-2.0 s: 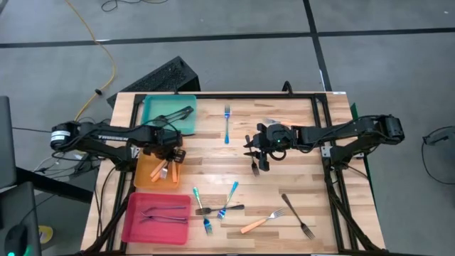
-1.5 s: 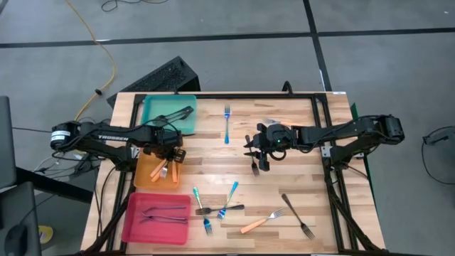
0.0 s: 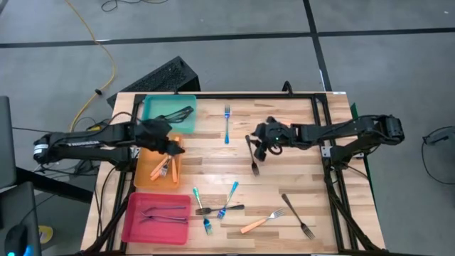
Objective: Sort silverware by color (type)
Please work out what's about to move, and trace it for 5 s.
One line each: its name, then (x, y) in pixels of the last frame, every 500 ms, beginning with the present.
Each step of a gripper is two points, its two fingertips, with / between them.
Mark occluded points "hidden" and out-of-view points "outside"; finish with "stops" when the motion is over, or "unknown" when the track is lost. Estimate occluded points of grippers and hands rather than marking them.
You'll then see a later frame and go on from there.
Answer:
black fork: (252, 156) (252, 156) (252, 156) (251, 155) (248, 149) (237, 128) (234, 127) (233, 130) stops
robot's left gripper: (182, 150)/(185, 151) (191, 132)/(192, 134) (195, 135)/(196, 138) (199, 134)/(200, 137) (198, 131)/(200, 134) (210, 129)/(211, 135) (223, 129)/(224, 135) (225, 129)/(225, 135) (231, 129)/(231, 136) (231, 132)/(231, 135) (231, 131)/(231, 131)
robot's right gripper: (248, 141)/(251, 135) (250, 148)/(254, 143) (250, 154)/(254, 150) (251, 157)/(254, 154) (251, 151)/(251, 151) (235, 127)/(235, 127) (232, 132)/(232, 132) stops

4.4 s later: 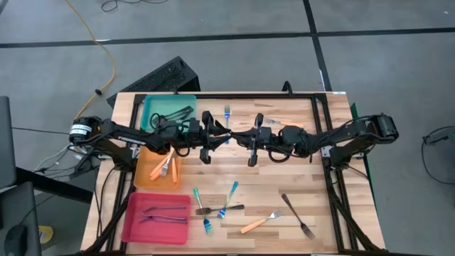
black fork: (232, 133) (232, 133) (229, 127) (226, 121) (214, 111) (190, 104) (173, 105) (170, 109) (171, 113) stops
robot's left gripper: (231, 132)/(231, 136) (231, 132)/(231, 132) (229, 123)/(229, 123) (227, 119)/(227, 119) (220, 110)/(220, 110) (193, 94)/(193, 94) (173, 95)/(173, 95) (170, 105)/(170, 105) (172, 109)/(172, 109) stops
robot's right gripper: (231, 134)/(231, 133) (231, 135)/(231, 133) (230, 138)/(232, 131) (230, 141)/(232, 130) (231, 145)/(233, 134) (234, 151)/(236, 140) (235, 153)/(237, 142) stops

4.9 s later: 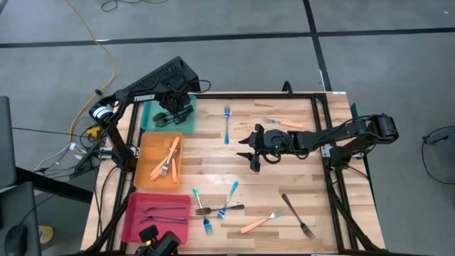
robot's left gripper: (175, 110)/(175, 110) (176, 111)/(176, 111) (176, 111)/(177, 112) (175, 110)/(176, 113) (175, 102)/(177, 105) (204, 93)/(205, 96) (237, 121)/(236, 125) (241, 153)/(240, 157) (226, 190)/(223, 195) (220, 208)/(216, 213) (217, 213)/(214, 218)
robot's right gripper: (237, 153)/(239, 143) (237, 153)/(239, 143) (237, 153)/(239, 143) (237, 153)/(239, 143) (239, 155)/(241, 144) (258, 164)/(262, 154) (280, 187)/(285, 179) (296, 200)/(300, 190) (282, 199)/(281, 187) (256, 192)/(254, 180) (234, 193)/(229, 181)

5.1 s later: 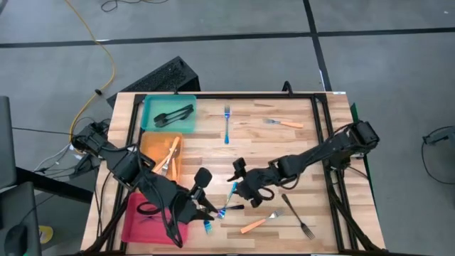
iridescent blue fork: (227, 201) (227, 201) (227, 201) (227, 201) (227, 200) (225, 193) (227, 184) (237, 161) (246, 143) (250, 129) (249, 121)
black fork: (220, 209) (220, 209) (220, 209) (220, 209) (219, 208) (218, 202) (221, 192) (231, 175) (238, 162) (241, 150) (252, 151)
robot's left gripper: (217, 214)/(214, 219) (218, 211)/(215, 216) (222, 201)/(219, 206) (222, 195)/(220, 200) (221, 195)/(219, 200) (221, 194)/(219, 199) (221, 193)/(218, 198) (221, 187)/(219, 192) (220, 181)/(218, 186) (215, 176)/(214, 181) (217, 171)/(216, 176)
robot's right gripper: (233, 193)/(228, 181) (233, 199)/(225, 190) (231, 201)/(222, 193) (232, 201)/(224, 194) (230, 195)/(227, 192) (229, 189)/(229, 189) (233, 180)/(232, 180) (240, 159)/(240, 159) (250, 144)/(250, 144) (254, 126)/(254, 126) (255, 116)/(255, 116)

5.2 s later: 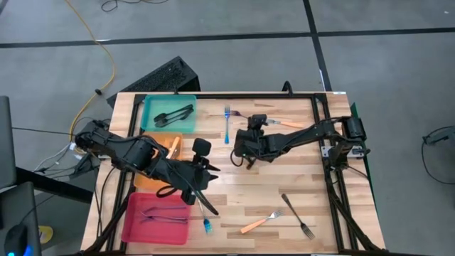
iridescent blue fork: (247, 119) (236, 117) (221, 121) (211, 132) (208, 139) (206, 143) (206, 142) (206, 141) (204, 137) (200, 131) (196, 139)
robot's left gripper: (219, 170)/(217, 175) (211, 146)/(211, 148) (198, 134)/(199, 138) (205, 133)/(207, 142) (204, 135)/(204, 145) (205, 136)/(205, 146) (207, 138)/(207, 142) (207, 140)/(207, 140) (205, 136)/(205, 136) (201, 126)/(201, 126) (196, 134)/(196, 134)
robot's right gripper: (250, 117)/(250, 117) (240, 118)/(240, 117) (223, 120)/(223, 120) (212, 131)/(212, 130) (209, 140)/(210, 140) (208, 143)/(208, 143) (208, 143)/(208, 143) (208, 143)/(208, 142) (209, 150)/(210, 138) (212, 152)/(213, 139) (229, 160)/(229, 149)

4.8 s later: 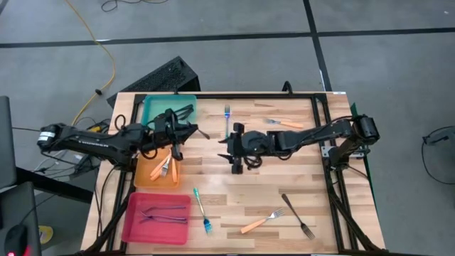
iridescent blue fork: (196, 128) (195, 154) (192, 178) (174, 205) (164, 213) (161, 215) (161, 215) (162, 216) stops
robot's left gripper: (198, 127)/(198, 127) (197, 152)/(197, 152) (194, 179)/(194, 179) (181, 209)/(181, 209) (165, 214)/(165, 214) (159, 222)/(159, 222) (164, 223)/(164, 223) (160, 229)/(160, 229) (166, 226)/(166, 226) stops
robot's right gripper: (218, 155)/(219, 143) (239, 161)/(239, 151) (240, 160)/(240, 150) (244, 162)/(244, 153) (242, 162)/(242, 152) (242, 160)/(242, 150) stops

